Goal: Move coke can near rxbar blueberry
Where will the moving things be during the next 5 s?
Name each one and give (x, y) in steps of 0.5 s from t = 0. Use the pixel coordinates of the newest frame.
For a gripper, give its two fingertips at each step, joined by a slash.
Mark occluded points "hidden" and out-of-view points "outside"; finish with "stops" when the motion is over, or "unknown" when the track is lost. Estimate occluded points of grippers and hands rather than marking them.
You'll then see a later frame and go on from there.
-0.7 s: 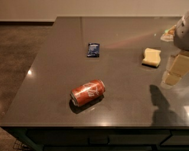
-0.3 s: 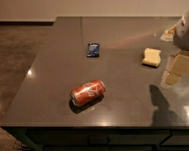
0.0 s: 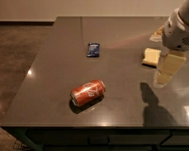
red coke can: (88, 93) (88, 93) (88, 93) (88, 93) (88, 93) (88, 93) (88, 93) (88, 93) (88, 90) (89, 83) (92, 72)
robot gripper with beige fingers: (158, 86)/(151, 39) (139, 89)/(127, 45) (128, 93)/(112, 51) (120, 97)/(101, 58) (113, 102)/(90, 65) (112, 104)/(88, 68) (110, 105)/(85, 70) (104, 104)/(85, 77) (101, 98)/(88, 78) (100, 90)/(92, 74) (101, 79)/(95, 64)

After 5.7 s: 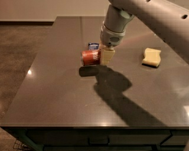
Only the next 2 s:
robot gripper with beige fingers: (103, 64)/(100, 52) (104, 64)/(100, 52) (104, 64)/(101, 52) (105, 66)/(101, 50) (108, 71)/(102, 45)

